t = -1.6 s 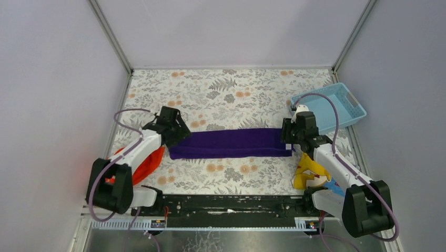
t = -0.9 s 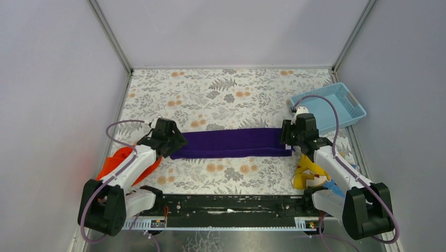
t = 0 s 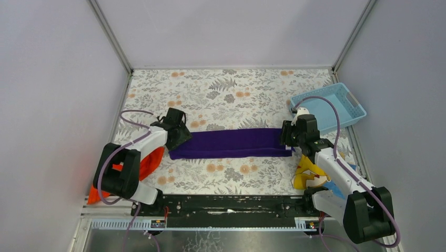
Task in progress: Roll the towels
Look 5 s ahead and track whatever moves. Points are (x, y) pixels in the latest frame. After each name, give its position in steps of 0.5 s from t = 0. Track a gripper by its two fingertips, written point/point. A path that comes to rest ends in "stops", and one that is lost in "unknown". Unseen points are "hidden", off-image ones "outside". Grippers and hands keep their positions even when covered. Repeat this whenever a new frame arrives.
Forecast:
robot's left gripper: (176, 146)/(187, 138) (171, 159)/(182, 150) (167, 159)/(178, 149) (165, 162)/(173, 155) (169, 160)/(172, 157) (169, 157)/(170, 157) (168, 156)/(169, 155) (168, 155)/(169, 155) (168, 156)/(168, 155) (167, 154)/(168, 154) (164, 136)/(165, 136)
robot's right gripper: (279, 137)/(286, 137) (280, 140)/(288, 140) (282, 139)/(290, 141) (288, 145)/(296, 148) (291, 149)/(299, 153) (291, 149)/(299, 154) (289, 151)/(295, 155) (293, 152)/(297, 155) (291, 150)/(295, 154) (294, 151)/(294, 151) (294, 131)/(294, 131)

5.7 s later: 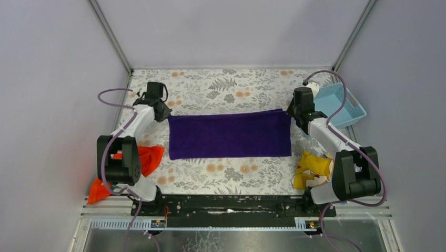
purple towel: (231, 136) (231, 141) (231, 144) (231, 144) (231, 145) (230, 144) stops
robot's left gripper: (164, 117)/(165, 116) (165, 144)/(166, 143) (167, 154)/(167, 154) (167, 155)/(167, 154) (162, 156)/(168, 149) (174, 135)/(179, 132) (173, 133)/(175, 131) (168, 127)/(177, 121) (159, 127)/(171, 122) stops
robot's right gripper: (292, 108)/(292, 108) (296, 134)/(296, 134) (294, 153)/(294, 153) (295, 153)/(295, 153) (291, 153)/(297, 156) (279, 132)/(288, 134) (281, 130)/(289, 132) (285, 132)/(294, 135) (285, 143)/(293, 145) (282, 145)/(287, 146) (293, 141)/(293, 141)

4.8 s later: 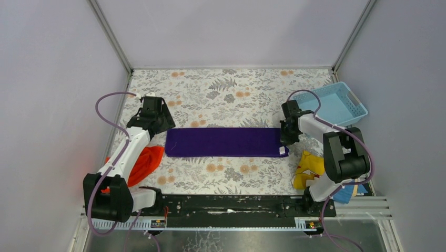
purple towel: (227, 142) (230, 142) (224, 142) (223, 141) (232, 139) (256, 137) (253, 138) (248, 138) (246, 139) stops
robot's left gripper: (157, 129)/(170, 124) (166, 137)/(178, 132) (170, 142)/(182, 136) (173, 145)/(184, 139) (174, 145)/(184, 139) (174, 145)/(184, 139) (178, 145)/(189, 140) (190, 146)/(199, 141) (206, 148)/(212, 144) (212, 149)/(215, 147) (213, 149)/(215, 147)
robot's right gripper: (285, 145)/(285, 145) (294, 129)/(294, 129) (243, 129)/(243, 129) (233, 130)/(233, 130) (279, 114)/(279, 114) (312, 108)/(312, 108) (284, 114)/(284, 114) (252, 126)/(252, 126) (238, 132)/(238, 132) (229, 133)/(229, 133) (224, 141)/(225, 141)

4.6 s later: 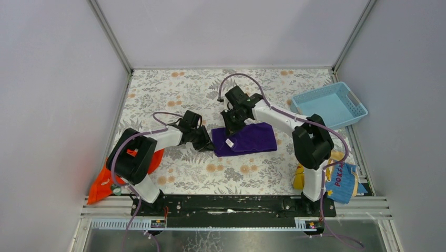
robot's left gripper: (213, 149)/(215, 147) (213, 149)/(216, 147) (206, 145)/(212, 142) (212, 129)/(221, 127) (215, 125)/(225, 128) (221, 127)/(228, 131) (223, 128)/(223, 128) (211, 129)/(214, 129) (209, 124)/(217, 123) (216, 146)/(222, 145) (217, 149)/(220, 149)
robot's right gripper: (227, 136)/(227, 136) (222, 141)/(223, 140) (225, 135)/(232, 132) (252, 139)/(260, 136) (254, 141)/(262, 138) (254, 139)/(262, 135) (255, 139)/(263, 136) (259, 143)/(268, 142) stops

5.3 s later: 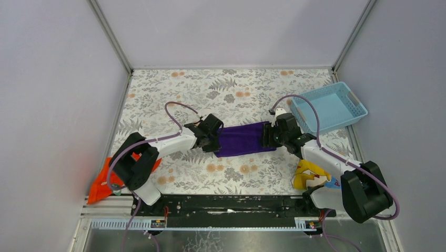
purple towel: (244, 139) (241, 141) (239, 141) (237, 140) (236, 140) (232, 137) (230, 135) (233, 136) (232, 137) (227, 139) (225, 140)
robot's left gripper: (216, 150)/(217, 149) (208, 153)/(212, 152) (217, 139)/(221, 138) (210, 142)/(213, 141) (208, 137)/(214, 135) (210, 129)/(215, 127) (209, 119)/(219, 118) (211, 126)/(221, 125) (214, 124)/(224, 124) (208, 117)/(224, 118) (195, 146)/(210, 142)
robot's right gripper: (260, 141)/(269, 140) (259, 143)/(268, 142) (251, 129)/(259, 129) (254, 124)/(260, 126) (254, 129)/(259, 131) (248, 158)/(253, 159) (233, 164)/(241, 162) (254, 145)/(261, 143) (242, 157)/(248, 156) (231, 162)/(241, 157) (235, 153)/(245, 148)

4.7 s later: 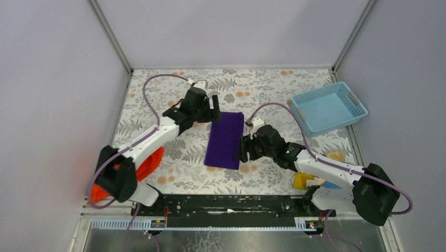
robot's left gripper: (203, 115)/(220, 114) (193, 162)/(207, 156) (204, 161)/(211, 156) (203, 153)/(204, 153) (191, 150)/(200, 146) (187, 152)/(200, 145) (188, 155)/(201, 147) (190, 161)/(200, 151) (192, 162)/(200, 155) (196, 156)/(197, 155) (189, 156)/(198, 149)
robot's right gripper: (236, 155)/(246, 150) (231, 156)/(240, 151) (226, 161)/(233, 157) (223, 168)/(229, 162) (217, 169)/(221, 159) (220, 169)/(224, 160) (223, 162)/(223, 162) (219, 166)/(219, 166) stops

